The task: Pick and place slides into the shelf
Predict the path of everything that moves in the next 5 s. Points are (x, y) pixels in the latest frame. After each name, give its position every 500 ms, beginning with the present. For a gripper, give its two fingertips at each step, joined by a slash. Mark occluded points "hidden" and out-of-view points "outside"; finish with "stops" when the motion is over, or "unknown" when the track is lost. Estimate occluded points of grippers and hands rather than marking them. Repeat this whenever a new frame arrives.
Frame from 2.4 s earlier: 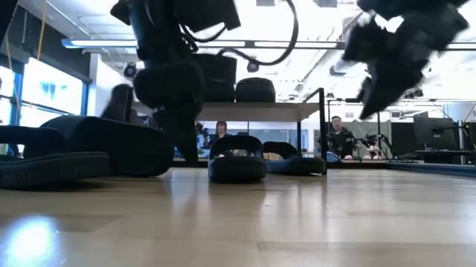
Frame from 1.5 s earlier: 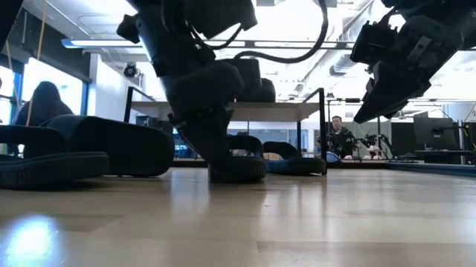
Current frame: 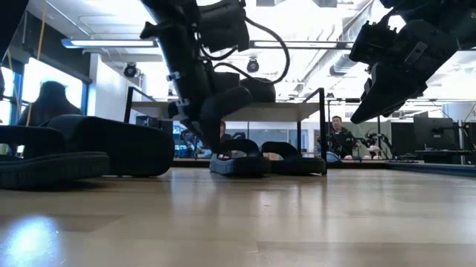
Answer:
robot's left gripper: (217, 152)/(217, 152) (214, 164)/(214, 164) (222, 159)/(222, 159) (226, 153)/(226, 153) (213, 154)/(213, 154) (223, 162)/(223, 162) (227, 159)/(227, 159) stops
robot's right gripper: (353, 121)/(353, 121) (358, 120)/(358, 120) (358, 121)/(358, 121) (357, 121)/(357, 121) (354, 121)/(354, 121) (355, 120)/(355, 120) (352, 124)/(352, 124) (341, 156)/(341, 156) (326, 168)/(326, 168) (318, 166)/(318, 166) (311, 169)/(311, 169)

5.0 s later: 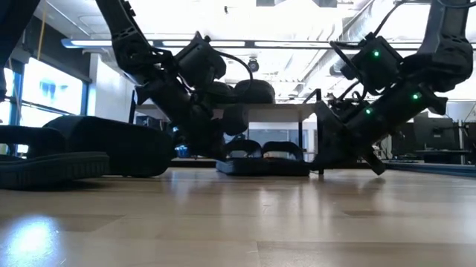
robot's left gripper: (228, 159)/(228, 159) (231, 158)/(231, 158) (233, 120)/(233, 120) (222, 36)/(222, 36) (215, 24)/(215, 24) (214, 27)/(214, 27) (214, 26)/(214, 26) (215, 26)/(215, 26) outside outside (38, 25)/(38, 25)
robot's right gripper: (311, 169)/(311, 169) (312, 170)/(312, 170) (310, 166)/(310, 166) (256, 116)/(256, 116) (242, 168)/(242, 168) (221, 170)/(221, 170) (226, 165)/(226, 165) (226, 166)/(226, 166) (225, 126)/(225, 126) (218, 68)/(218, 68) (204, 41)/(204, 41)

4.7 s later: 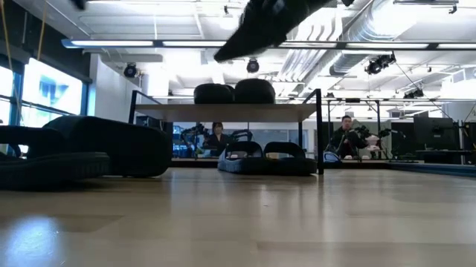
black slide sandal: (106, 146) (106, 146) (106, 146) (106, 146) (106, 146) (106, 146) (109, 144) (113, 142) (133, 129) (214, 80) (251, 66)
robot's left gripper: (82, 8)/(82, 8) (31, 35)/(31, 35) (64, 81)/(64, 81) (68, 78)/(68, 75) (66, 78)/(65, 75) (64, 79)/(64, 76) (65, 79)/(64, 76) (63, 80)/(63, 76) (65, 78)/(64, 75) (80, 67)/(76, 61) (74, 46)/(64, 36)
robot's right gripper: (215, 59)/(215, 59) (199, 38)/(199, 38) (219, 64)/(218, 68) (176, 112)/(185, 120) (166, 124)/(179, 135) (164, 125)/(177, 137) (144, 135)/(158, 146) (142, 148)/(151, 151) (172, 126)/(175, 127) (260, 54)/(263, 57) (355, 16)/(361, 22)

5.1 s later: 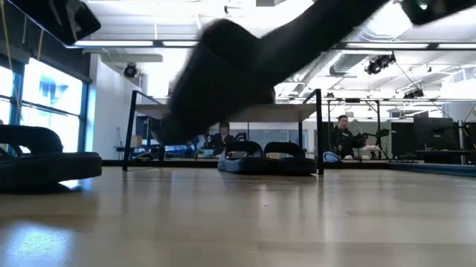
black slide sandal: (257, 65) (260, 108) (237, 136) (217, 144) (219, 151) (220, 158) (221, 160) (221, 160) (221, 160) (207, 161) (207, 160)
robot's left gripper: (69, 41)/(56, 31) (81, 46)/(68, 37) (112, 115)/(101, 111) (140, 153)/(136, 152) (146, 153)/(142, 153) (140, 158)/(136, 158) (137, 160)/(132, 161) (143, 157)/(139, 157) (159, 159)/(158, 158) (165, 170)/(165, 170) (168, 169)/(170, 169)
robot's right gripper: (338, 12)/(345, 19) (304, 95)/(308, 101) (270, 129)/(274, 135) (248, 132)/(255, 143) (253, 145)/(272, 168) (264, 151)/(293, 182) (320, 115)/(352, 149) (326, 130)/(326, 132) (298, 172)/(298, 172) (251, 177)/(251, 177) (238, 169)/(238, 169)

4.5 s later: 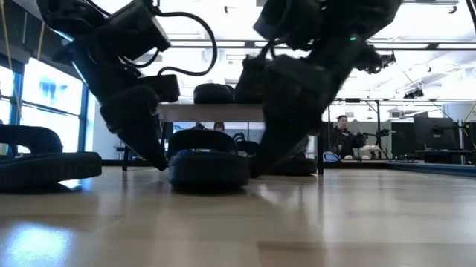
robot's left gripper: (165, 170)/(165, 170) (168, 169)/(170, 169) (169, 166)/(171, 167) (163, 148)/(163, 147) (141, 139)/(141, 139) (147, 149)/(147, 149) (153, 148)/(153, 148) (154, 125)/(154, 125) (147, 105)/(147, 105) (100, 70)/(100, 70) (56, 62)/(56, 62)
robot's right gripper: (251, 177)/(251, 177) (238, 169)/(238, 169) (239, 159)/(239, 159) (301, 129)/(301, 129) (253, 164)/(253, 164) (198, 169)/(198, 169) (197, 158)/(197, 158) (203, 156)/(203, 156) (204, 157)/(204, 157) (186, 117)/(186, 117) (195, 109)/(195, 109)

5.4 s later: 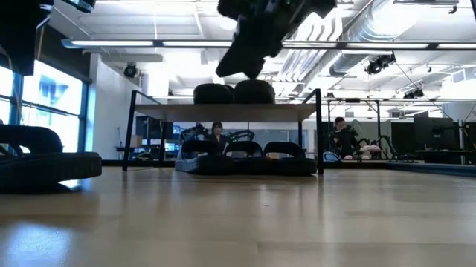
black slide sandal: (42, 159) (42, 159) (42, 159) (40, 158) (59, 142) (92, 115) (125, 88) (126, 130) (146, 145) (158, 149) (155, 150)
robot's left gripper: (27, 75)/(27, 75) outside (4, 106)/(10, 113) outside outside (36, 115)/(36, 116) (133, 91)/(133, 92) (138, 128)/(138, 129) (151, 142)/(151, 142) (160, 139)/(160, 140) (165, 138)/(165, 138)
robot's right gripper: (217, 73)/(217, 73) (252, 60)/(252, 60) (272, 72)/(272, 72) (270, 71)/(270, 71) (268, 71)/(268, 71) (269, 73)/(269, 73) (280, 17)/(280, 17) (329, 47)/(329, 47) (347, 75)/(347, 75) (351, 77)/(351, 77) (353, 77)/(353, 77)

